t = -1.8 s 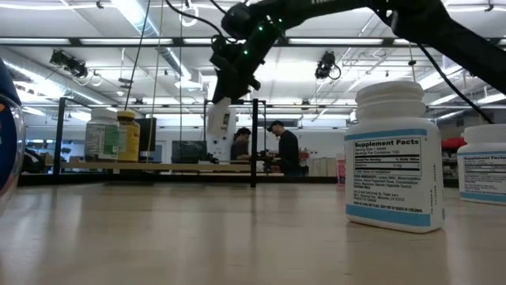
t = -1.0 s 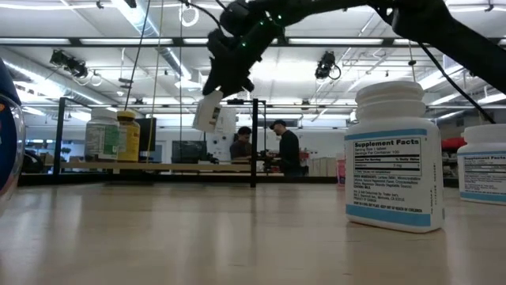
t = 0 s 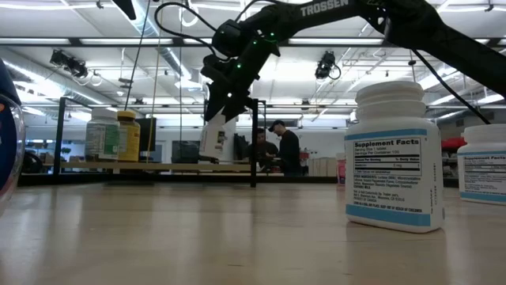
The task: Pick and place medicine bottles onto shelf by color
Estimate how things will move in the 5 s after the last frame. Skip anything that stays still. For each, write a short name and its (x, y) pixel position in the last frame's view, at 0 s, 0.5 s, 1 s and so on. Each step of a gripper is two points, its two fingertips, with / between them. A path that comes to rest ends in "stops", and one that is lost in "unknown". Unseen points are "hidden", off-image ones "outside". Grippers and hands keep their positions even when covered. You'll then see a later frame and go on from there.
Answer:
small white medicine bottle: (213, 136) (207, 142) (207, 142) (207, 142) (207, 142) (207, 142) (207, 142) (207, 142) (207, 142) (207, 142) (198, 143)
robot's left gripper: (134, 20)/(156, 2) (135, 20)/(155, 2) (139, 19)/(152, 3) (194, 26)/(199, 6) (220, 75)/(224, 62) (208, 86)/(210, 74) (211, 85)/(213, 73) (215, 108)/(215, 99) (211, 128)/(210, 120) (210, 128)/(210, 123) (202, 129)/(202, 126)
robot's right gripper: (204, 119)/(215, 125) (198, 116)/(215, 127) (210, 86)/(227, 100) (249, 14)/(266, 32) outside (305, 18)/(316, 25) (331, 127)/(336, 131) (322, 128)/(331, 134) stops

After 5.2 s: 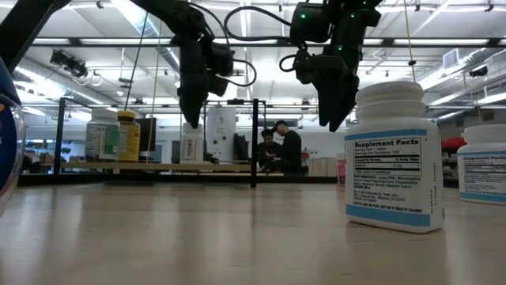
small white medicine bottle: (192, 143) (172, 145) (164, 146) stops
robot's left gripper: (192, 130)/(194, 128) (172, 133)/(175, 130) (163, 133)/(167, 132) (160, 133)/(163, 133) (160, 133)/(164, 133) (161, 117)/(167, 117) (165, 83)/(172, 71) (142, 43)/(150, 19) (104, 10)/outside outside outside
robot's right gripper: (323, 127)/(332, 133) (323, 127)/(333, 133) (324, 127)/(333, 133) (324, 127)/(333, 133) (323, 126)/(333, 133) (317, 125)/(329, 132) (320, 122)/(330, 130) (320, 104)/(335, 118) (309, 29)/(332, 65) outside/(477, 25) outside/(504, 24)

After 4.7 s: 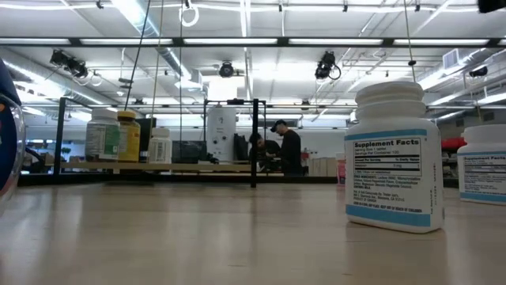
white bottle with blue-striped label: (393, 158) (393, 158) (393, 158) (393, 158) (393, 158) (391, 156) (387, 155) (384, 155) stops
robot's left gripper: outside (317, 1)/outside (355, 47)/outside (370, 102)/(391, 69) (383, 123)/(412, 97) (386, 131)/(406, 115) (362, 141)/(382, 125) (355, 151)/(377, 131) (307, 126)/(313, 88) (330, 12)/outside (384, 5)/(384, 4)

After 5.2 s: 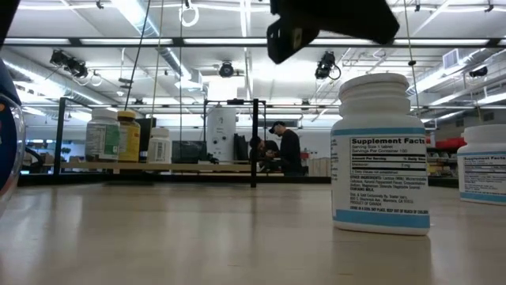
white bottle with blue-striped label: (379, 155) (379, 155) (380, 155) (386, 157) (408, 156) (431, 156) (384, 155) (376, 156) (314, 157) (251, 158) (218, 159)
robot's left gripper: (388, 34)/(388, 33) (376, 55)/(376, 55) (387, 56)/(387, 56) (392, 81)/(392, 81) (396, 110)/(396, 110) (404, 129)/(404, 129) (345, 151)/(345, 151) (339, 153)/(339, 153) (237, 148)/(237, 148) (229, 151)/(229, 151) (199, 153)/(199, 153)

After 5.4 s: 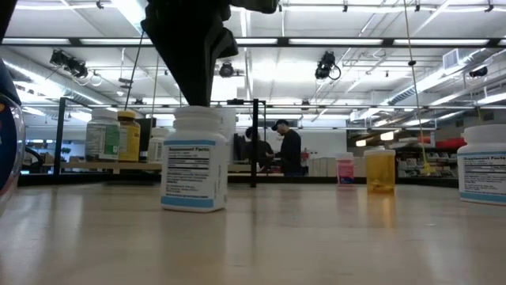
white bottle with blue-striped label: (195, 160) (186, 160) (188, 160) (169, 160) (169, 160) (169, 160) (169, 160) (168, 160) (166, 160) (170, 150) (177, 134)
robot's left gripper: (178, 152)/(178, 152) (181, 150)/(181, 150) (188, 133)/(181, 133) (179, 94)/(168, 89) (191, 83)/(158, 67) (189, 114)/(161, 99) (189, 117)/(144, 100) (191, 136)/(147, 128) (181, 138)/(144, 129) (174, 136)/(147, 129) (153, 131)/(130, 123)

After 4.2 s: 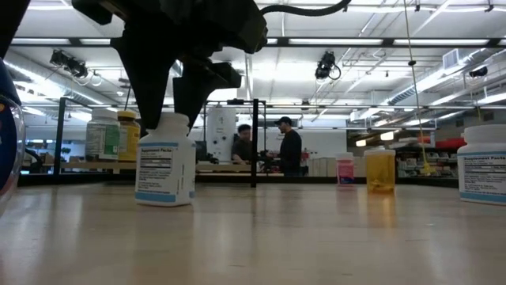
white bottle with blue-striped label: (165, 160) (172, 144) (179, 127) (187, 111) (167, 116) (153, 122) (147, 130) (146, 142) stops
robot's left gripper: (177, 137)/(146, 129) (164, 135)/(136, 127) (166, 118)/(148, 109) (185, 98)/(182, 90) (147, 121)/(146, 116) (149, 111)/(151, 109) (145, 119)/(148, 117) (145, 130)/(147, 128) (144, 130)/(148, 128) (139, 130)/(144, 126) (145, 106)/(151, 102)
robot's right gripper: outside outside outside outside outside/(434, 18) (374, 15)/(386, 30) (367, 19)/(379, 33) (369, 19)/(381, 34) (369, 19)/(381, 34) (370, 19)/(382, 34) (380, 20)/(388, 36)

